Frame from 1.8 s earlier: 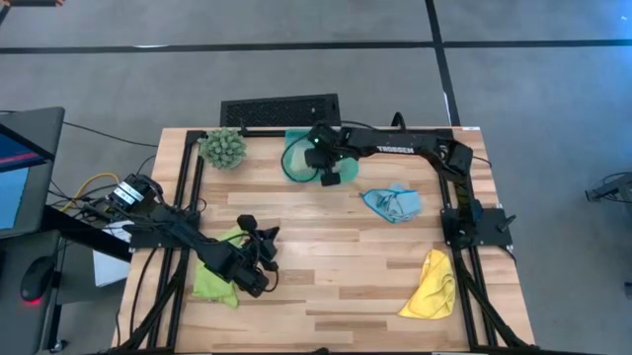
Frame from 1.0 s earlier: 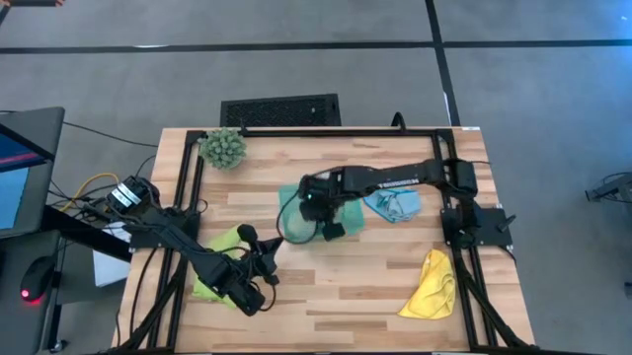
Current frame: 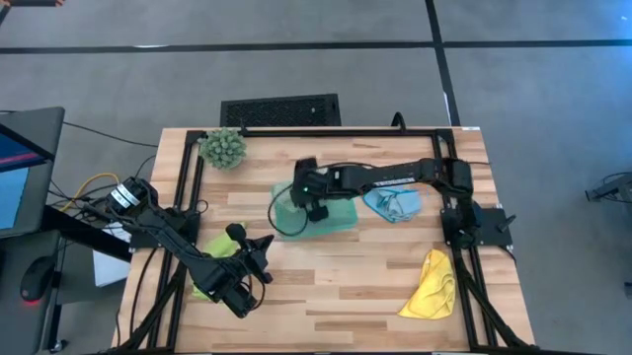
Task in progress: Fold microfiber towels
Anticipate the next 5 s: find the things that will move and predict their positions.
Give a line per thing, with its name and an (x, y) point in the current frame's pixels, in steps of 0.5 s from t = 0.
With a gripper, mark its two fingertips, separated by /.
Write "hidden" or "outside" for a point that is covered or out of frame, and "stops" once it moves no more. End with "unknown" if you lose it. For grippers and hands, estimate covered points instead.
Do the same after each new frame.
teal plastic tray: (314, 207) (314, 206) (318, 213) (319, 217) (319, 219) (319, 219) (316, 218) (312, 218) (310, 216) (309, 216) (310, 210)
robot's left gripper: (273, 235)/(273, 235) (273, 235)/(273, 235) (273, 235)/(273, 235) (273, 235)/(273, 235) (272, 232)/(272, 232) (258, 221)/(258, 221) (259, 219)/(259, 219) (259, 220)/(259, 220) (259, 220)/(259, 220) (260, 223)/(260, 223) (267, 207)/(267, 207)
robot's right gripper: (299, 186)/(299, 185) (293, 207)/(293, 205) (305, 211)/(303, 209) (306, 218)/(304, 216) (311, 222)/(303, 211) (286, 209)/(286, 208) (281, 211)/(281, 210) (282, 212)/(282, 212) (277, 209)/(277, 208) (303, 210)/(303, 210) (300, 201)/(300, 201)

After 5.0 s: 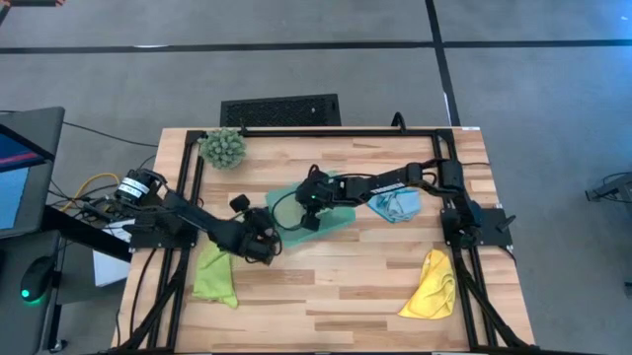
teal plastic tray: (310, 210) (312, 205) (314, 220) (316, 236) (317, 242) (317, 229) (316, 212) (316, 207) stops
folded pale green towel: (302, 207) (304, 203) (306, 218) (307, 232) (308, 238) (308, 224) (308, 207) (308, 202) stops
blue microfiber towel: (393, 203) (393, 203) (393, 203) (393, 203) (393, 203) (393, 203) (393, 203) (393, 203) (393, 203) (380, 204) (367, 206)
robot's left gripper: (267, 207)/(267, 207) (261, 198)/(261, 198) (269, 219)/(269, 219) (268, 219)/(268, 219) (268, 215)/(268, 215) (268, 211)/(268, 211) (268, 210)/(268, 210) (269, 218)/(269, 218) stops
robot's right gripper: (300, 201)/(300, 201) (307, 213)/(307, 212) (310, 257)/(310, 257) (321, 270)/(320, 269) (325, 303)/(325, 302) (307, 266)/(307, 265) (298, 235)/(298, 234) (362, 229)/(362, 228) (379, 201)/(383, 190) (373, 199)/(374, 192) (377, 179)/(377, 178)

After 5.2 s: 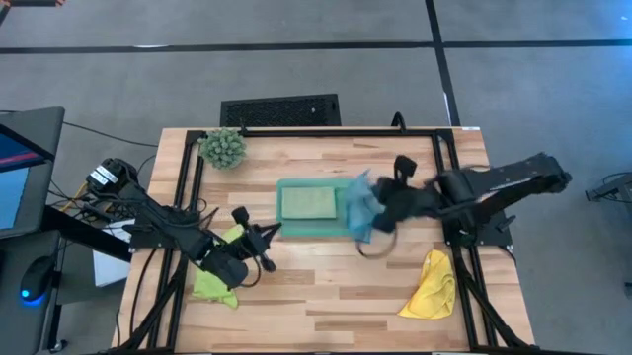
teal plastic tray: (316, 207) (316, 207) (316, 207) (316, 207) (315, 203) (314, 174) stops
folded pale green towel: (308, 202) (308, 202) (308, 202) (308, 202) (308, 200) (306, 172) stops
blue microfiber towel: (362, 206) (354, 292) (326, 286) (327, 286) (327, 285) (327, 285) (327, 285) (327, 285) (328, 282) (329, 276) (331, 271)
robot's left gripper: (282, 225)/(282, 225) (293, 248)/(293, 248) (293, 254)/(293, 254) (290, 258)/(290, 258) (293, 234)/(293, 234) (295, 203)/(295, 203) (295, 230)/(295, 230) (300, 261)/(300, 261) (302, 265)/(302, 265) (303, 268)/(303, 268) (304, 279)/(303, 283)
robot's right gripper: (369, 191)/(369, 190) (352, 255)/(352, 254) (331, 245)/(331, 244) (344, 273)/(343, 266) (336, 240)/(337, 227) (335, 204)/(338, 196) (336, 250)/(336, 242) (340, 254)/(338, 240) (337, 261)/(332, 251) (341, 229)/(340, 229) (372, 213)/(372, 212)

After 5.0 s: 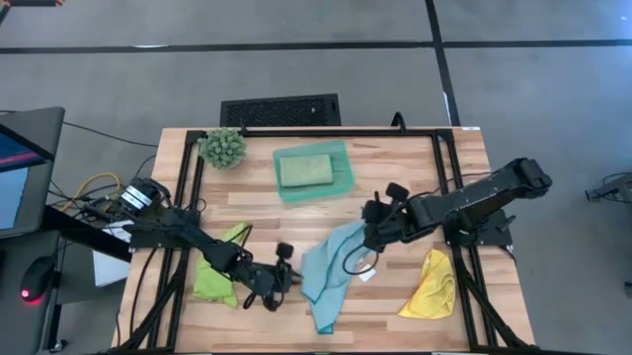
blue microfiber towel: (331, 271) (333, 268) (334, 266) (340, 276) (344, 288) (333, 299) (323, 311) (319, 259) (312, 248) stops
robot's left gripper: (304, 279)/(303, 283) (314, 290)/(308, 300) (316, 273)/(316, 274) (275, 275)/(275, 275) (266, 234)/(266, 234) (276, 259)/(276, 259) (253, 251)/(253, 251) (256, 212)/(256, 212) (257, 218)/(257, 218) (256, 224)/(256, 224) (263, 238)/(264, 243)
robot's right gripper: (372, 213)/(372, 212) (369, 217)/(369, 216) (375, 227)/(376, 227) (395, 265)/(395, 264) (400, 240)/(400, 239) (389, 262)/(389, 261) (399, 265)/(399, 265) (386, 224)/(386, 224) (376, 222)/(376, 222) (368, 225)/(368, 225) (374, 254)/(376, 242)

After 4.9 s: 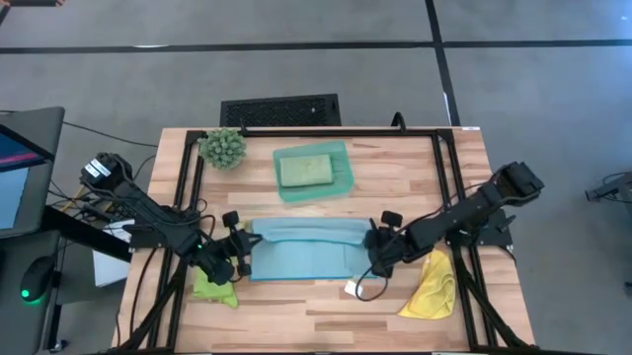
robot's left gripper: (262, 236)/(263, 238) (260, 247)/(258, 259) (255, 248)/(250, 254) (258, 237)/(252, 242) (254, 243)/(252, 245) (256, 239)/(251, 247) (252, 240)/(248, 247) (257, 241)/(252, 249) (258, 246)/(258, 247) (260, 233)/(260, 233) (259, 233)/(259, 233)
robot's right gripper: (372, 249)/(374, 239) (370, 255)/(372, 242) (364, 249)/(365, 238) (363, 248)/(365, 238) (363, 248)/(365, 238) (363, 248)/(365, 238) (363, 248)/(365, 239) (363, 248)/(365, 239) (364, 248)/(366, 240) (376, 242)/(377, 233) (361, 233)/(361, 218)

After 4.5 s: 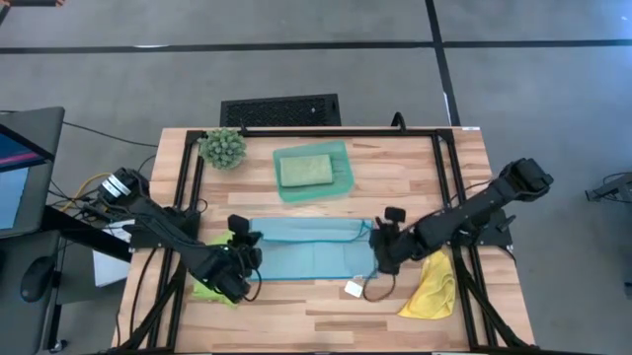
blue microfiber towel: (312, 248) (312, 248) (312, 248) (310, 249) (307, 265) (311, 280) (316, 271) (315, 247) (315, 249) (315, 252) (311, 244)
robot's left gripper: (260, 233)/(260, 233) (259, 233)/(259, 233) (259, 233)/(259, 233) (252, 217)/(252, 217) (239, 236)/(239, 236) (230, 256)/(230, 256) (248, 217)/(248, 217) (253, 230)/(253, 230) (256, 265)/(256, 265) (259, 252)/(259, 252) (249, 213)/(249, 213)
robot's right gripper: (376, 242)/(377, 233) (361, 233)/(361, 218) (364, 238)/(362, 230) (367, 221)/(367, 220) (373, 261)/(373, 261) (395, 283)/(395, 282) (390, 215)/(390, 214) (375, 226)/(375, 226) (380, 265)/(380, 264) (375, 254)/(375, 253) (369, 221)/(370, 220)

